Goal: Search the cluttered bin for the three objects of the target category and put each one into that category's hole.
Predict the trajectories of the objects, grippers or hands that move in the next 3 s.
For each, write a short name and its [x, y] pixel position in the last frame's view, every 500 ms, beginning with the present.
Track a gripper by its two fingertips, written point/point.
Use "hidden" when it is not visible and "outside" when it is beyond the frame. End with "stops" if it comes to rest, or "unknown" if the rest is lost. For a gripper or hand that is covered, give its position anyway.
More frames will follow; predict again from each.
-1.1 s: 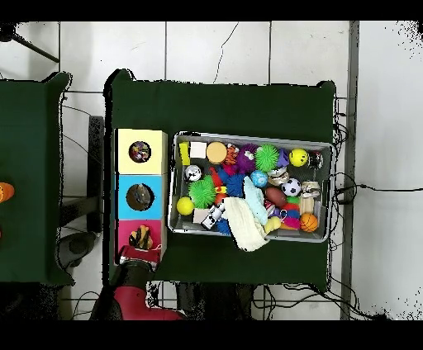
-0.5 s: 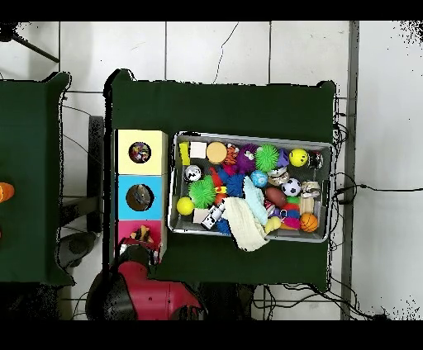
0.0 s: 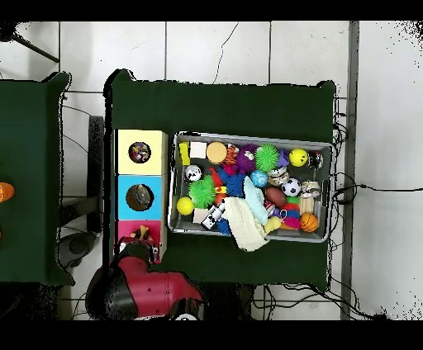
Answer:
tan and black plush toy: [141, 238] [134, 243] [129, 243] [139, 243] [143, 244] stops
gripper: [147, 231]/[148, 231] [131, 240]/[131, 240] [126, 240]/[126, 240] [142, 240]/[143, 240] [153, 236]/[154, 236] [152, 235]/[152, 235] [155, 242]/[155, 242]

